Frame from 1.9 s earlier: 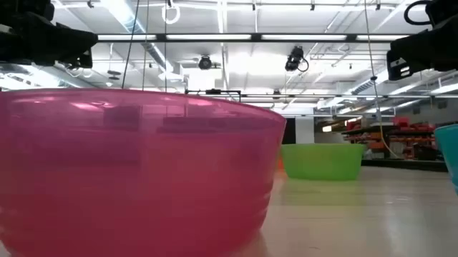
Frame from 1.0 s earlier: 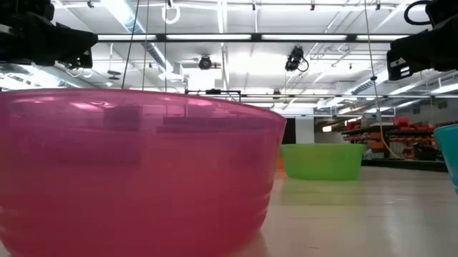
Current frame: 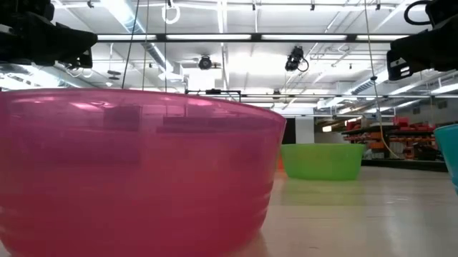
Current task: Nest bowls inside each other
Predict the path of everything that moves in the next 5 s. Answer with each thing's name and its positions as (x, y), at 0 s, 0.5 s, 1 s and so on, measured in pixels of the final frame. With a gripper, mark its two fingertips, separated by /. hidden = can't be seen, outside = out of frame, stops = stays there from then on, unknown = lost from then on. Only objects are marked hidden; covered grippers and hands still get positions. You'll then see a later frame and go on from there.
robot's left gripper: (95, 37)/(93, 37) (96, 26)/(93, 25) outside (112, 17)/(109, 13) (126, 37)/(118, 29) (129, 50)/(122, 43) stops
robot's right gripper: (392, 49)/(389, 51) (391, 48)/(389, 49) (369, 25)/(368, 27) (355, 13)/(354, 19) (324, 41)/(328, 48) (306, 58)/(312, 63) (325, 84)/(332, 86) (329, 108)/(336, 107) (313, 136)/(319, 136) (307, 153)/(314, 152) (308, 158)/(313, 157)

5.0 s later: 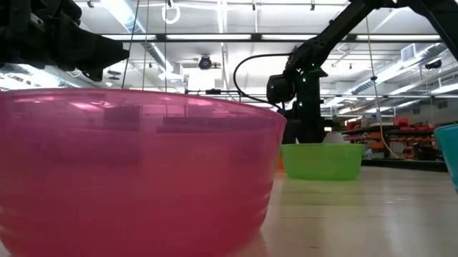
orange bowl: (292, 156) (292, 156) (301, 134) (311, 112) (317, 111) (319, 142) (319, 155) stops
robot's left gripper: (129, 52)/(122, 45) (129, 52)/(122, 46) (128, 52)/(122, 46) (128, 54)/(122, 48) (128, 59)/(122, 53) (127, 62)/(122, 56) (127, 62)/(122, 56) (127, 65)/(121, 59) (127, 66)/(121, 60) (132, 45)/(129, 40) (156, 74)/(158, 71)
robot's right gripper: (308, 158)/(313, 157) (309, 156)/(310, 156) (311, 125)/(311, 125) (318, 91)/(318, 91) (326, 121)/(326, 121) (328, 138)/(328, 139) (325, 118)/(329, 120) (329, 91)/(333, 93) (394, 60)/(396, 66) (406, 56)/(408, 62) (381, 65)/(383, 70)

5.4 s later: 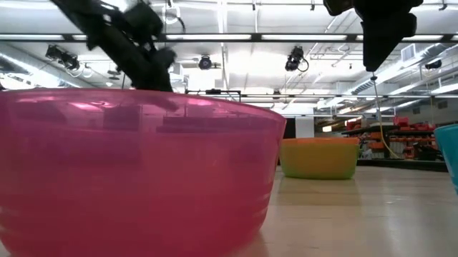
robot's left gripper: (177, 111)/(180, 108) (198, 134)/(202, 132) (197, 148)/(202, 146) (191, 150)/(198, 148) (185, 143)/(192, 142) (182, 148)/(189, 147) (184, 160)/(192, 160) (190, 159)/(190, 159) (180, 155)/(181, 155) (182, 118)/(182, 118) (178, 97)/(178, 97)
robot's right gripper: (371, 68)/(373, 72) (367, 68)/(370, 72) (368, 67)/(371, 71) (368, 67)/(370, 71) (367, 68)/(369, 72) (366, 68)/(369, 71) (363, 67)/(366, 71) (360, 67)/(363, 71) stops

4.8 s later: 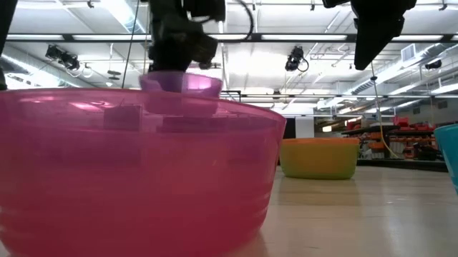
robot's left gripper: (176, 105)/(176, 104) (181, 110)/(181, 110) (180, 142)/(180, 142) (179, 142)/(180, 141) (183, 130)/(186, 124) (172, 120)/(173, 118) (168, 121)/(169, 121) (168, 122)/(169, 122) (172, 122)/(172, 122) (172, 122)/(172, 122) (164, 121)/(164, 121)
robot's right gripper: (360, 67)/(361, 71) (360, 67)/(361, 71) (359, 67)/(361, 70) (359, 66)/(360, 70) (361, 66)/(362, 69) (422, 24)/(418, 35) outside outside outside outside outside

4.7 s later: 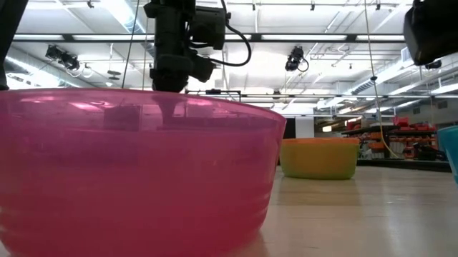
orange bowl: (319, 156) (319, 156) (319, 156) (319, 156) (319, 156) (327, 151) (326, 153) (325, 155) stops
green bowl: (318, 161) (318, 161) (318, 161) (318, 161) (318, 161) (327, 156) (326, 158) (325, 160) stops
teal bowl: (453, 156) (444, 170) (367, 104) (330, 115) (301, 123) (327, 146) (326, 148) (325, 150) stops
robot's left gripper: (169, 122)/(170, 122) (163, 121)/(163, 121) (162, 122)/(162, 121) (171, 123)/(171, 122) (171, 123)/(171, 123) (175, 123)/(175, 122) (178, 123)/(178, 122) (179, 123)/(179, 122) (181, 122)/(181, 122) (162, 116)/(162, 116) (157, 111)/(157, 110)
robot's right gripper: outside outside (351, 112)/(351, 112) (306, 105)/(306, 105) (313, 125)/(313, 125) (342, 146)/(342, 146) (332, 141)/(335, 141) (338, 136)/(341, 136) (336, 102)/(339, 104) (368, 48)/(370, 54) (418, 24)/(415, 32)

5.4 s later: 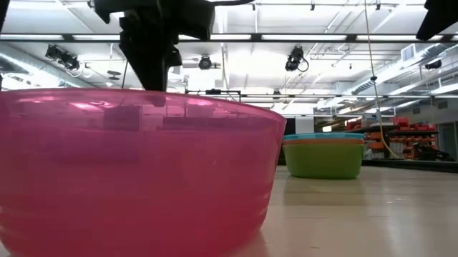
purple bowl: hidden hidden hidden hidden hidden hidden hidden (211, 94) (251, 19) (250, 35) (248, 54)
yellow bowl: hidden hidden hidden hidden hidden hidden hidden (213, 100) (254, 24) (252, 40) (249, 59)
robot's left gripper: (161, 107)/(161, 106) (184, 113)/(184, 113) (187, 120)/(187, 118) (187, 142)/(187, 140) (176, 169)/(176, 169) (177, 171)/(177, 171) (185, 161)/(185, 161) (202, 121)/(202, 121) (251, 48)/(251, 47) (250, 60)/(250, 59) (242, 86)/(242, 85)
robot's right gripper: (426, 34)/(422, 41) (426, 35)/(422, 42) (425, 34)/(421, 42) (421, 34)/(418, 41) (419, 34)/(416, 41) (411, 32)/(408, 39) (406, 31)/(403, 38) (406, 55)/(404, 59) (399, 98)/(400, 98) (393, 147)/(393, 147) (339, 148)/(339, 148)

